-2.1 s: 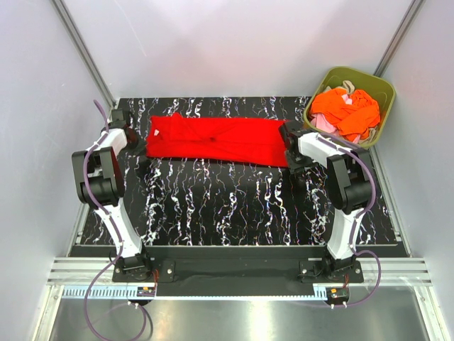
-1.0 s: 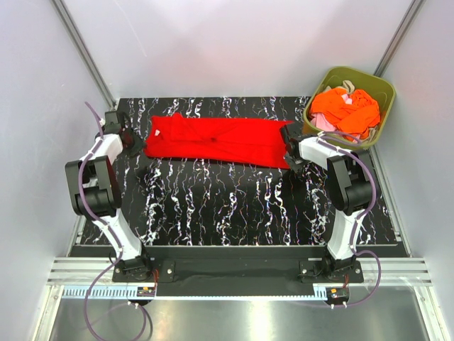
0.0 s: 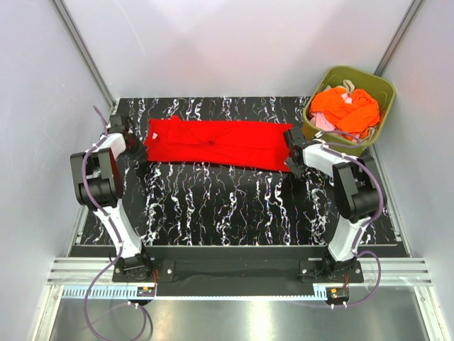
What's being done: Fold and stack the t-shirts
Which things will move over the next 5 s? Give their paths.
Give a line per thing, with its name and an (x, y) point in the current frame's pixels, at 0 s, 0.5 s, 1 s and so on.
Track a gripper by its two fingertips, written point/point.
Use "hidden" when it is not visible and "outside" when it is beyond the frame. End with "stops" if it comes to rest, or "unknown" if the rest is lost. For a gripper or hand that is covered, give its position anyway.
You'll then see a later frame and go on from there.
red t-shirt: (219, 144) (223, 168) (223, 180) stops
robot's left gripper: (146, 157)/(146, 157) (144, 182)/(144, 182) (136, 183)/(144, 177) (155, 153)/(162, 148) (154, 153)/(158, 147) (156, 152)/(160, 147) (156, 154)/(160, 149) (154, 155)/(159, 150) (153, 155)/(157, 150) (150, 154)/(155, 148) (156, 152)/(160, 149)
robot's right gripper: (294, 170)/(294, 170) (300, 196)/(300, 196) (304, 204)/(306, 206) (269, 177)/(276, 180) (190, 163)/(196, 159) (169, 179)/(173, 172) (169, 181)/(172, 174) (171, 177)/(171, 177) (173, 175)/(173, 175) (180, 187)/(181, 184) (181, 173)/(182, 171)

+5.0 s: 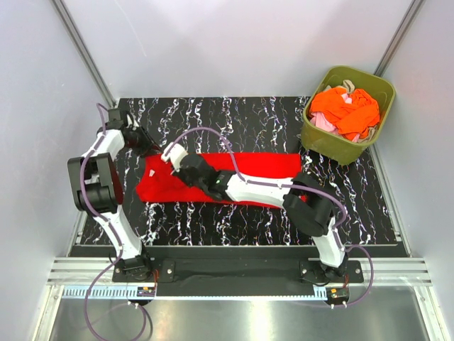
red t-shirt: (223, 180) (223, 180) (223, 180) (223, 180) (223, 180) (223, 180) (223, 180) (223, 180) (223, 179) (222, 167) (221, 160)
robot's left gripper: (157, 153)/(161, 149) (159, 160)/(164, 156) (158, 159)/(163, 156) (164, 160)/(164, 160) (156, 155)/(156, 155) (156, 149)/(159, 148) (162, 167)/(166, 166) (158, 162)/(162, 161) (157, 172)/(160, 170) (169, 127)/(172, 125) (189, 110)/(193, 107)
robot's right gripper: (182, 171)/(183, 171) (187, 178)/(189, 177) (187, 180)/(189, 179) (189, 180)/(191, 179) (189, 180)/(191, 179) (189, 178)/(190, 177) (201, 182)/(202, 181) (203, 177)/(206, 176) (212, 169)/(215, 168) (229, 159)/(232, 159) (235, 157)/(239, 157)

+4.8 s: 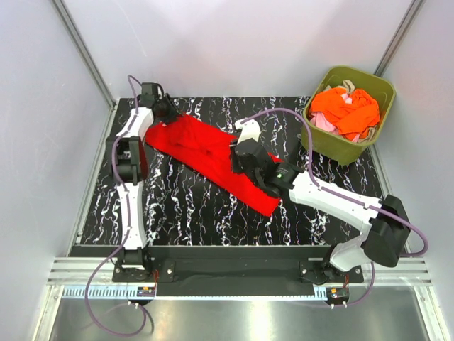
red t-shirt: (221, 160) (221, 160) (221, 160) (219, 166) (214, 173) (211, 178) (213, 176) (233, 171) stops
robot's left gripper: (178, 118)/(183, 115) (222, 141)/(225, 140) (240, 181)/(243, 181) (219, 199)/(223, 199) (170, 157)/(177, 155) (173, 145)/(178, 143) (185, 137)/(190, 135) (221, 126)/(227, 125) (207, 128)/(214, 126) (197, 207)/(205, 206) (197, 222)/(203, 222)
robot's right gripper: (232, 156)/(235, 155) (247, 158)/(250, 158) (263, 162)/(266, 162) (258, 166)/(261, 165) (244, 184)/(253, 183) (259, 199)/(268, 200) (269, 209)/(269, 209) (270, 197)/(275, 199) (264, 199)/(272, 201) (260, 199)/(266, 201) (266, 220)/(271, 222)

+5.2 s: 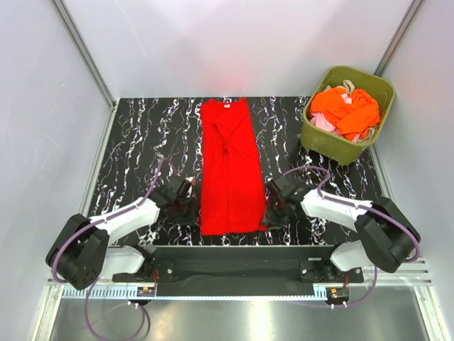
red t-shirt: (231, 170) (231, 170) (231, 170) (231, 170) (231, 170) (231, 170) (231, 170) (231, 171) (230, 172) (230, 162) (229, 146)
robot's left gripper: (200, 223)/(200, 223) (191, 217)/(200, 216) (197, 226)/(203, 224) (202, 226)/(202, 226) (203, 225)/(203, 225) (199, 225)/(204, 224) (198, 229)/(206, 227) (205, 227)/(205, 227) (203, 226)/(203, 226) (205, 203)/(205, 203) (209, 149)/(209, 149)
robot's right gripper: (262, 225)/(266, 227) (266, 231)/(272, 233) (265, 226)/(272, 228) (266, 228)/(270, 229) (266, 227)/(266, 227) (268, 229)/(271, 230) (265, 224)/(271, 226) (266, 226)/(266, 226) (264, 227)/(264, 227) (257, 200)/(257, 200) (250, 153)/(250, 153)

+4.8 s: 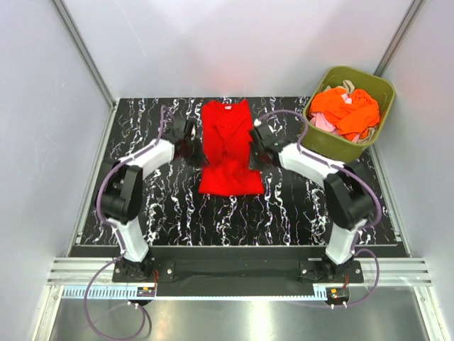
red t-shirt: (229, 149) (228, 139) (228, 139) (228, 139) (228, 139) (230, 145) (235, 161) stops
robot's left gripper: (209, 164)/(209, 164) (204, 139)/(204, 139) (195, 136)/(205, 131) (193, 162)/(204, 158) (195, 170)/(205, 166) (202, 172)/(202, 172) (193, 192)/(204, 189) (204, 167)/(209, 166) (202, 162)/(210, 160) (187, 165)/(199, 161) (195, 206)/(207, 202)
robot's right gripper: (251, 168)/(251, 168) (253, 136)/(253, 136) (252, 136)/(258, 136) (260, 154)/(267, 154) (255, 166)/(262, 167) (260, 176)/(260, 176) (266, 200)/(272, 201) (261, 172)/(267, 172) (266, 168)/(269, 168) (270, 167)/(277, 169) (264, 199)/(274, 206)

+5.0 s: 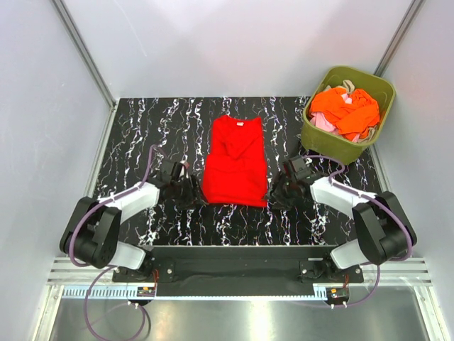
red t-shirt: (236, 163) (236, 163) (236, 163) (236, 164) (238, 168) (240, 168) (239, 152) (239, 143) stops
robot's left gripper: (196, 206)/(207, 202) (202, 201)/(210, 197) (201, 203)/(209, 199) (207, 201)/(207, 201) (209, 206)/(209, 206) (213, 200)/(213, 200) (213, 131)/(213, 131) (208, 118)/(215, 115) (208, 140)/(216, 138) (206, 157)/(215, 155) (214, 157)/(214, 157)
robot's right gripper: (263, 199)/(272, 206) (259, 198)/(267, 206) (262, 202)/(266, 206) (264, 205)/(264, 205) (273, 204)/(273, 204) (276, 200)/(276, 200) (270, 135)/(270, 135) (262, 121)/(268, 123) (264, 136)/(271, 138) (260, 152)/(267, 154) (262, 159)/(262, 159)

